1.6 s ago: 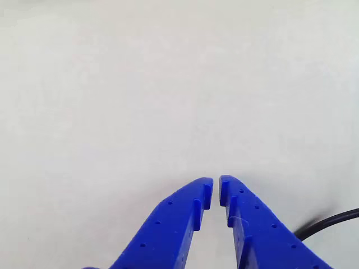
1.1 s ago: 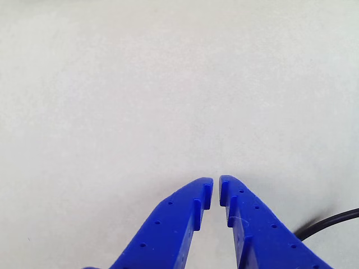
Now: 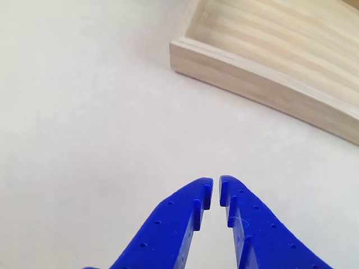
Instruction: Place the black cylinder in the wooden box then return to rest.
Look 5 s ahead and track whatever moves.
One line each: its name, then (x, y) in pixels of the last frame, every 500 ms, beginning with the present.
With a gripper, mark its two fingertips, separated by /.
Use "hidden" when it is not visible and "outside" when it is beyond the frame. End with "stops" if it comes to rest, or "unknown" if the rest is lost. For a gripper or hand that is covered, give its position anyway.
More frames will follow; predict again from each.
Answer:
black cylinder: hidden hidden hidden (129, 94) (135, 121) (140, 147) (168, 162) (158, 173) (156, 180) (155, 187) (164, 198)
blue robot gripper: (210, 179)/(223, 177) (173, 177)/(223, 177) (135, 175)/(223, 177) (104, 174)/(223, 177) (98, 174)/(223, 177) (93, 174)/(223, 177) stops

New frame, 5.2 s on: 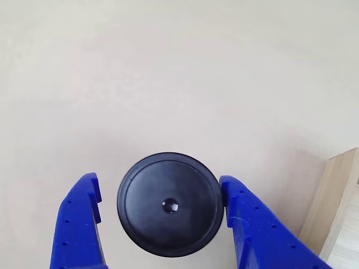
blue robot gripper: (93, 174)/(223, 177) (104, 174)/(223, 177) (115, 173)/(223, 177) (120, 173)/(223, 177) stops

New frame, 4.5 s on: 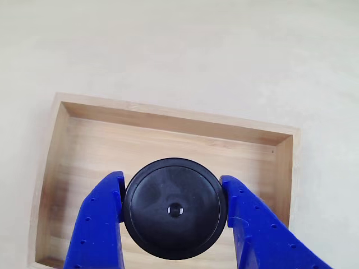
black cylinder: (175, 208) (175, 209) (175, 210) (174, 210) (178, 200) (182, 190) (174, 152) (163, 83) (163, 14) hidden hidden
blue robot gripper: (120, 173)/(223, 177) (120, 173)/(223, 177) (120, 173)/(223, 177) (119, 173)/(223, 177) (108, 174)/(223, 177) (96, 174)/(223, 177) (144, 174)/(223, 177) (200, 178)/(223, 177) (210, 179)/(223, 177) stops

